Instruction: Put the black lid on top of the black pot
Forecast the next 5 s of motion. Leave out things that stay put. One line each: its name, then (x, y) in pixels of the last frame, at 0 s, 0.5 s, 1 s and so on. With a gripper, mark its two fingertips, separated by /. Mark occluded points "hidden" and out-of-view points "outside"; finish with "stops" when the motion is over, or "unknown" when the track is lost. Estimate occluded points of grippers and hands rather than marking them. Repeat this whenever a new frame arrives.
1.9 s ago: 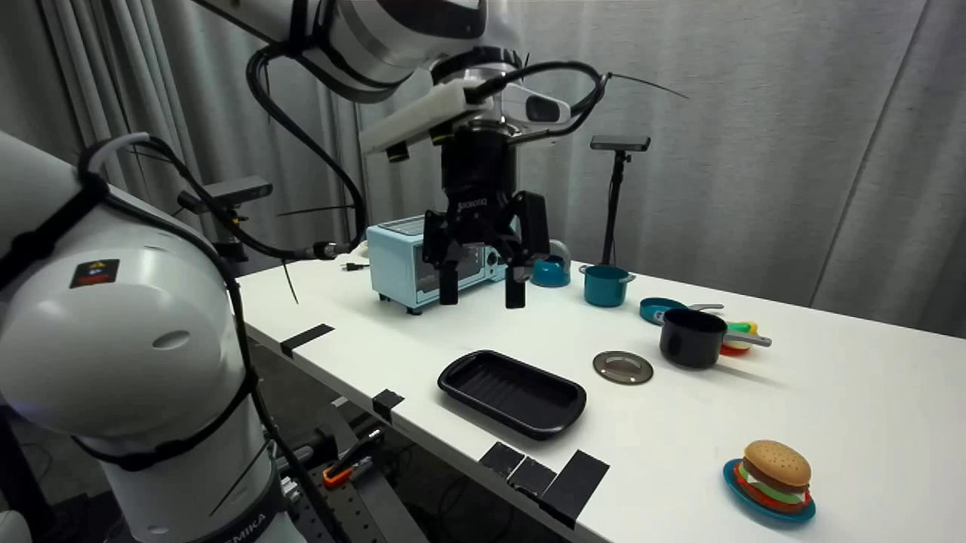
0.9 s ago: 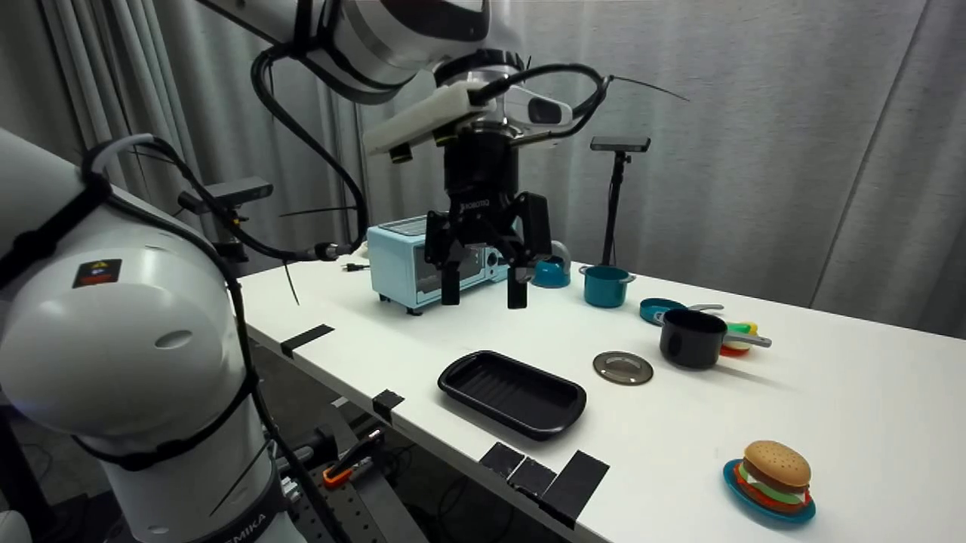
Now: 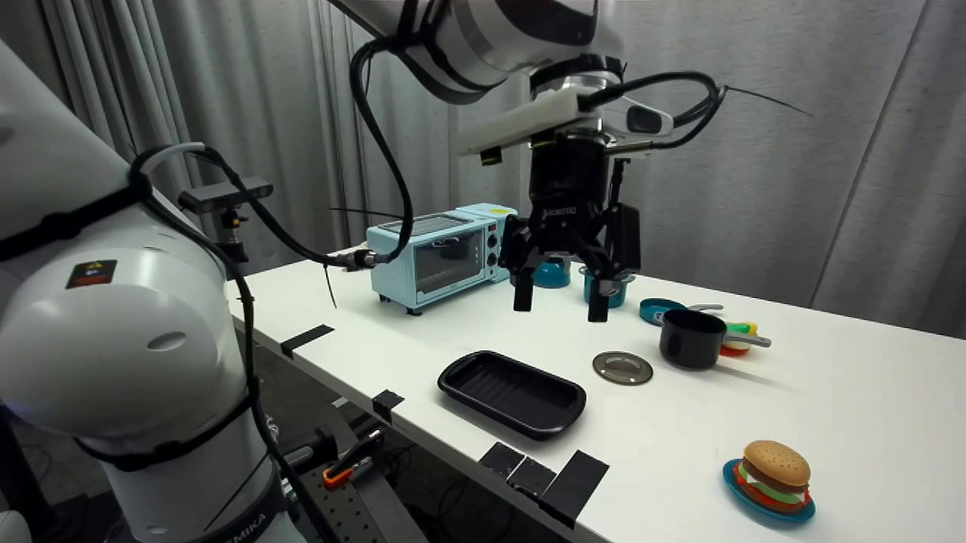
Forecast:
gripper: (595, 321)/(526, 312) (586, 317)/(522, 306) (590, 292)/(543, 280) (607, 299)/(571, 282) (598, 299)/(571, 281) (599, 299)/(572, 281) (611, 310)/(585, 292) (626, 325)/(604, 305) (624, 342)/(606, 323) (624, 361)/(608, 341) (630, 366)/(619, 353)

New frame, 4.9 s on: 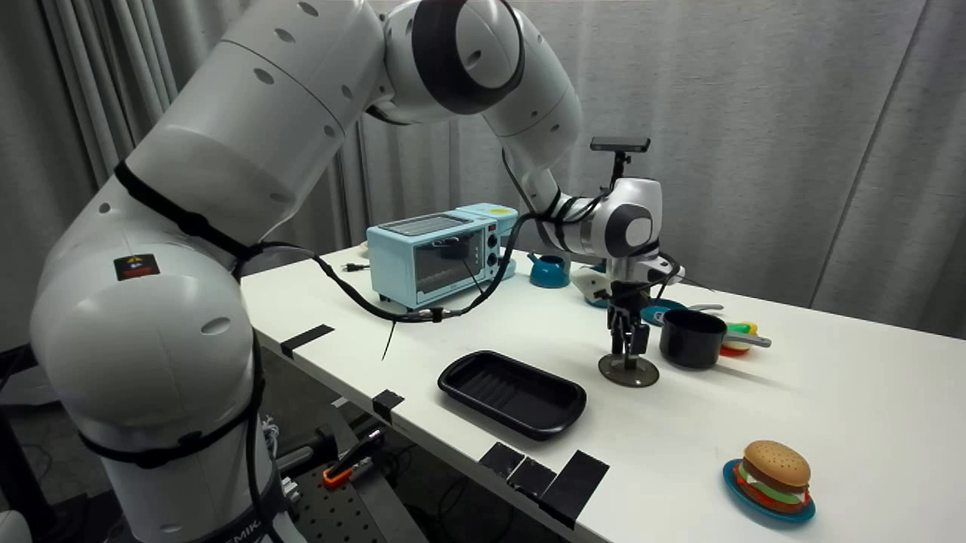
dark round pot lid: (628, 370) (633, 364) (631, 354) (636, 330) (651, 322) (667, 314) (685, 311) (701, 314) stops
gripper: (629, 367)/(617, 353) (632, 361)/(629, 358) (628, 354)/(626, 351) (637, 323)/(635, 321) (662, 304)/(659, 301) (670, 301)/(668, 299) (683, 308)/(680, 305) (700, 312)/(698, 309) (704, 310)/(702, 307) (706, 315)/(699, 305) (718, 312)/(703, 294)

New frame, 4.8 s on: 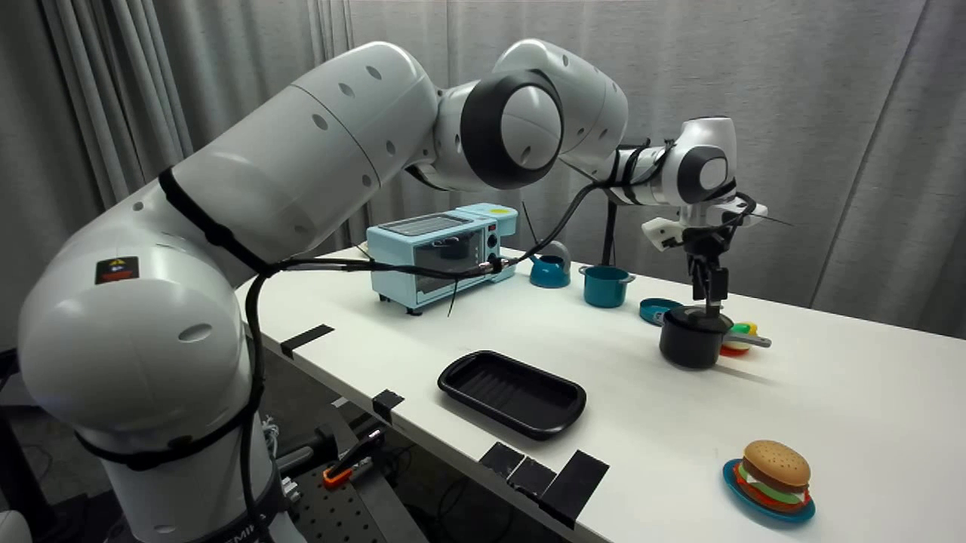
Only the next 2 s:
gripper: (713, 316)/(700, 300) (722, 304)/(705, 286) stops

